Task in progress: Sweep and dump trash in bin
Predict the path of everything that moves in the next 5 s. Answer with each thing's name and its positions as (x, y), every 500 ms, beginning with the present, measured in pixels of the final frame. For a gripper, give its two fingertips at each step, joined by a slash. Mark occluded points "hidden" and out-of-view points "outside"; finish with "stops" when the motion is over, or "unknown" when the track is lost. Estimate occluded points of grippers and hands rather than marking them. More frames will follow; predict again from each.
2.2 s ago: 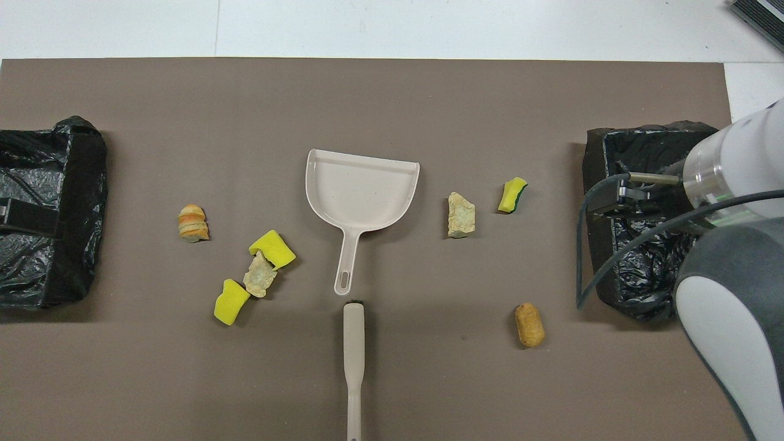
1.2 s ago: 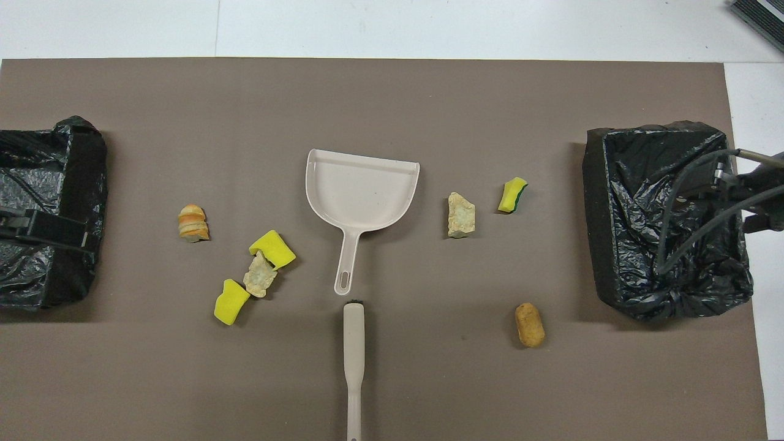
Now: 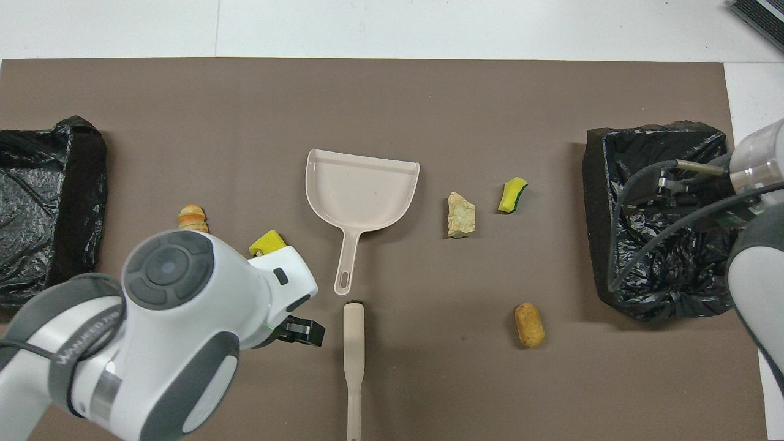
beige dustpan: (360, 200) (360, 200) (360, 200) (360, 200) (360, 200) (360, 200) (360, 200) (360, 200) (359, 199) (345, 195) (337, 189)
beige hand brush: (354, 374) (354, 374) (354, 374) (354, 374) (354, 374) (354, 374) (354, 374) (347, 375) (326, 377) (286, 371) (229, 344)
robot's left gripper: (307, 336)/(254, 325) (356, 378)/(308, 368) (377, 412)/(332, 403) (378, 412)/(335, 406) (373, 410)/(340, 405) (371, 409)/(343, 405) (364, 407)/(350, 405) (349, 409)/(336, 408) (325, 423)/(312, 422) (293, 415)/(279, 415) (243, 380)/(228, 382)
robot's right gripper: (696, 223)/(628, 208) (687, 223)/(619, 210) (647, 208)/(580, 201) (517, 198)/(459, 191) (416, 227)/(364, 220) (376, 253)/(329, 247) (375, 267)/(330, 262) (372, 270)/(332, 267) (356, 279)/(334, 278) (351, 279)/(334, 278) (370, 274)/(353, 281)

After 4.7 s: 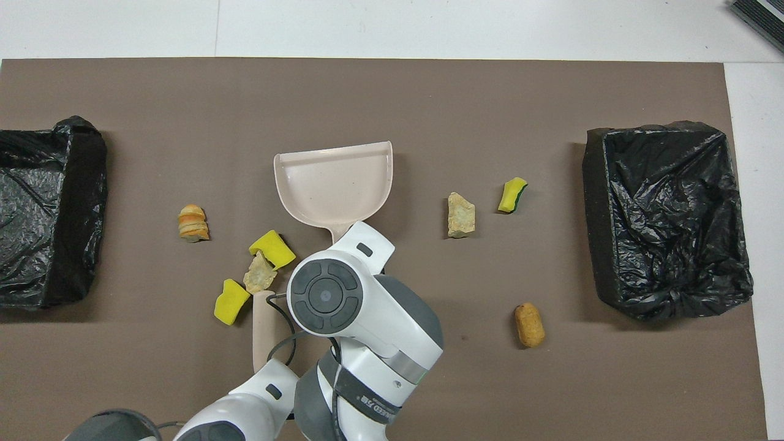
beige dustpan: (336, 192) (338, 185) (338, 201) (343, 218) (355, 233) (363, 247) (368, 256) stops
beige hand brush: (262, 365) (196, 324) (171, 282) (169, 258) (197, 263) (213, 280) (200, 300) (206, 304) (235, 288) (290, 282) (323, 278)
orange striped pastry piece: (192, 223) (192, 223) (192, 223) (203, 225) (228, 233) (243, 239) (243, 240) (243, 240) (255, 235) (307, 229) (345, 231)
oblong yellow sponge piece: (273, 249) (273, 249) (273, 249) (273, 249) (273, 249) (278, 247) (279, 246) (279, 245) (289, 241) (338, 226) (370, 246)
pale crumpled food scrap: (260, 276) (260, 276) (260, 276) (260, 276) (260, 276) (260, 276) (260, 276) (260, 276) (270, 272) (319, 269) (347, 275)
notched yellow sponge piece: (230, 301) (230, 301) (230, 301) (230, 301) (230, 301) (231, 305) (231, 312) (235, 315) (253, 306) hidden hidden
robot's left gripper: (273, 402)/(258, 404) (207, 354)/(193, 356) (156, 298)/(142, 298) (168, 285)/(155, 284) (196, 295)/(183, 293) (224, 306)/(211, 307) (207, 326)/(194, 329) (214, 334)/(201, 338) (249, 309)/(237, 312) (300, 308)/(288, 310) (343, 307)/(330, 308)
robot's right gripper: (353, 277)/(336, 279) (398, 259)/(382, 269) (414, 246)/(404, 262) (433, 237)/(428, 255) (446, 239)/(444, 256) (451, 245)/(450, 263) (456, 250)/(456, 268) (452, 250)/(452, 267) stops

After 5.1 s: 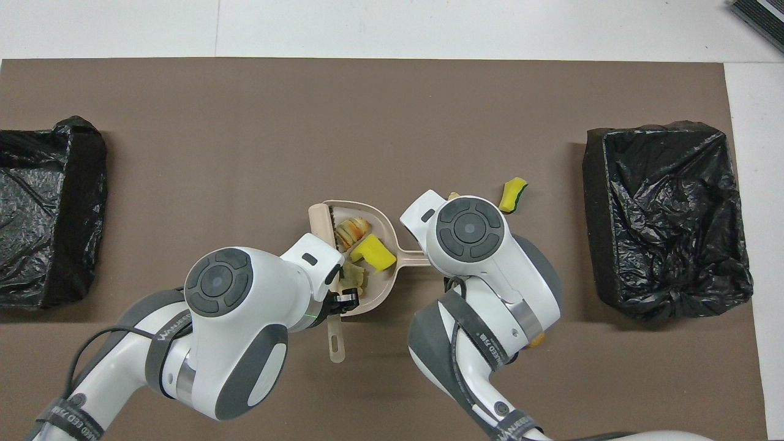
beige dustpan: (364, 258) (364, 258) (363, 258) (363, 257) (363, 257) (363, 257) (361, 254) (387, 236) (439, 216) (535, 193) (617, 187)
beige hand brush: (328, 277) (285, 318) (290, 329) (305, 326) (296, 312) (261, 297) (254, 298) (251, 298) (266, 310) (310, 343) (328, 352)
orange striped pastry piece: (350, 232) (349, 228) (347, 228) (347, 228) (347, 228) (347, 228) (348, 224) (369, 206) (417, 184) (506, 160) (585, 157)
oblong yellow sponge piece: (374, 252) (370, 257) (369, 257) (371, 251) (372, 246) (372, 246) (374, 244) (398, 225) (449, 205) (542, 183) (622, 177)
pale crumpled food scrap: (350, 277) (349, 277) (343, 275) (348, 270) (352, 267) (352, 267) (353, 265) (376, 248) (426, 230) (519, 208) (598, 204)
notched yellow sponge piece: hidden (301, 301) (309, 295) (327, 288) (335, 287) (334, 287) (334, 283) (357, 268) (406, 251) (496, 232) (577, 229)
robot's left gripper: (342, 306)/(329, 308) (306, 344)/(293, 351) (295, 367)/(283, 375) (327, 349)/(315, 352) (309, 338)/(296, 341) (271, 323)/(258, 326) (265, 326)/(252, 328) (258, 323)/(245, 326) (284, 336)/(270, 340) (334, 375)/(321, 377) (340, 380)/(325, 383)
robot's right gripper: (450, 250)/(450, 266) (449, 250)/(450, 266) (448, 248)/(448, 265) (448, 248)/(448, 265) (448, 248)/(448, 265) (448, 248)/(448, 265) (448, 246)/(448, 262) (463, 225)/(462, 243) (544, 206)/(545, 224) (652, 181)/(653, 201) (751, 182)/(752, 202)

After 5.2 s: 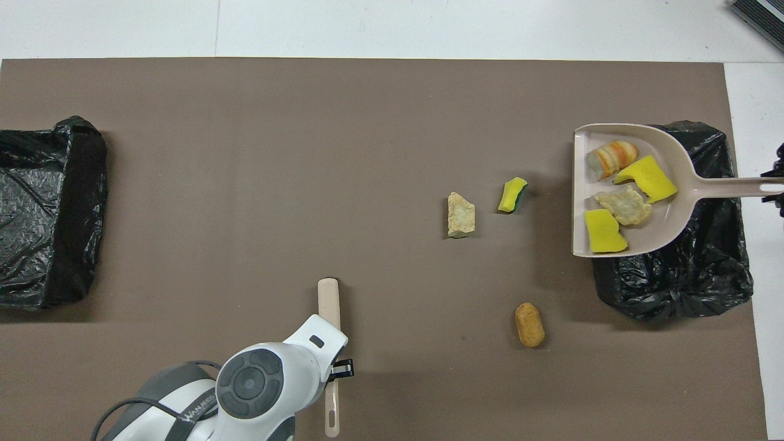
beige dustpan: (644, 189) (727, 213) (707, 219) (715, 209) (738, 209) (753, 207) (751, 202) (716, 184) (633, 129) (555, 106) (455, 112)
orange striped pastry piece: (611, 159) (696, 181) (673, 190) (647, 190) stops
oblong yellow sponge piece: (648, 178) (732, 202) (702, 207) (676, 212) (673, 218) (673, 221) (673, 222) hidden (673, 222) stops
pale crumpled food scrap: (624, 206) (705, 229) (681, 233) (651, 234) stops
notched yellow sponge piece: (604, 232) (685, 256) (668, 261) (634, 255) stops
robot's left gripper: (337, 368)/(310, 373) (304, 301)/(258, 311) (208, 230)/(156, 235) (121, 207)/(58, 207) (119, 209)/(55, 210) stops
robot's right gripper: (774, 176)/(774, 197) outside outside outside outside outside outside outside (742, 186)/(725, 203) (617, 186)/(597, 194) (466, 191)/(447, 193)

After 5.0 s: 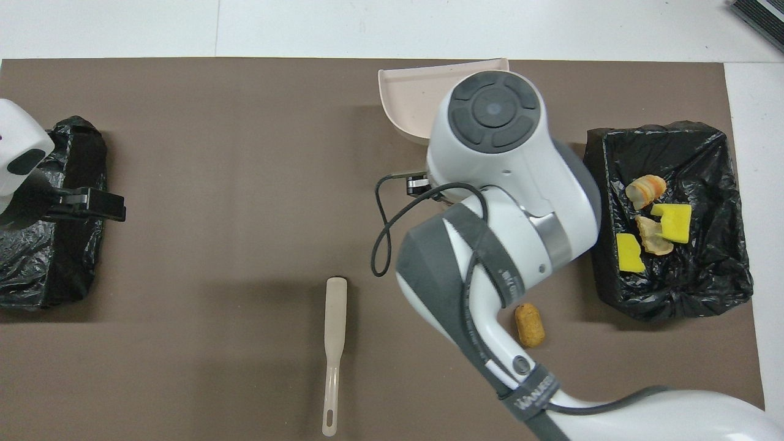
beige dustpan: (448, 113) (362, 147) (335, 174) (328, 176) (324, 180) (321, 185) (321, 185) (321, 185) (322, 184) (323, 184) (298, 172)
robot's left gripper: (119, 212)/(55, 213) (119, 214)/(55, 215) (120, 215)/(56, 216) (116, 216)/(53, 218) (118, 217)/(56, 218) (133, 207)/(74, 208) (216, 193)/(166, 188) (315, 213)/(269, 210) (336, 242)/(294, 240) (323, 245)/(308, 245) (294, 223)/(279, 221)
robot's right gripper: (458, 193)/(439, 195) (365, 237)/(346, 236) (330, 258)/(312, 257) (335, 251)/(318, 251) (328, 258)/(311, 258) (337, 250)/(309, 251) (414, 211)/(368, 203) (522, 185)/(465, 166) (592, 199)/(528, 180) (635, 205)/(568, 188) (653, 222)/(584, 209)

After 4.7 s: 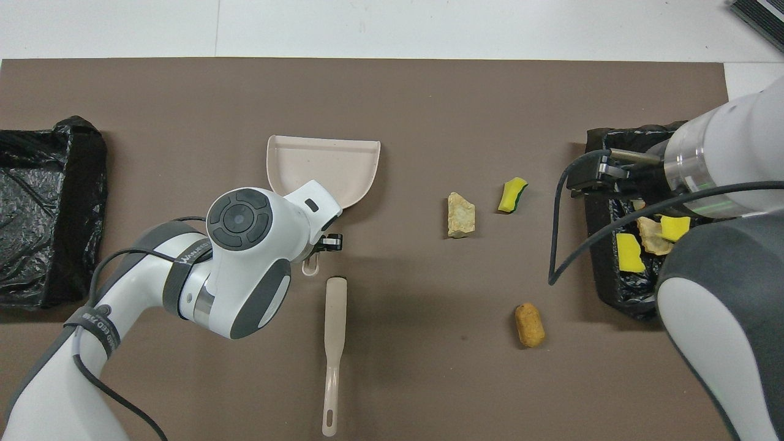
beige dustpan: (321, 183) (286, 167) (250, 151) (240, 161) (245, 187) (243, 210) (244, 218) stops
beige hand brush: (333, 350) (333, 350) (333, 350) (333, 350) (333, 350) (333, 350) (333, 350) (333, 350) (333, 350) (340, 349) (346, 339)
robot's left gripper: (321, 243)/(306, 243) (270, 213)/(255, 211) (212, 207)/(198, 200) (171, 207)/(161, 197) (162, 211)/(159, 197) (158, 216)/(159, 201) stops
robot's right gripper: (645, 205)/(578, 190) (655, 224)/(585, 212) (667, 236)/(596, 225) (572, 251)/(502, 248) (407, 316)/(345, 310) (361, 359)/(307, 353) (359, 396)/(313, 391) (361, 402)/(322, 397) (351, 399)/(315, 394) (341, 397)/(326, 396) (345, 388)/(331, 386)

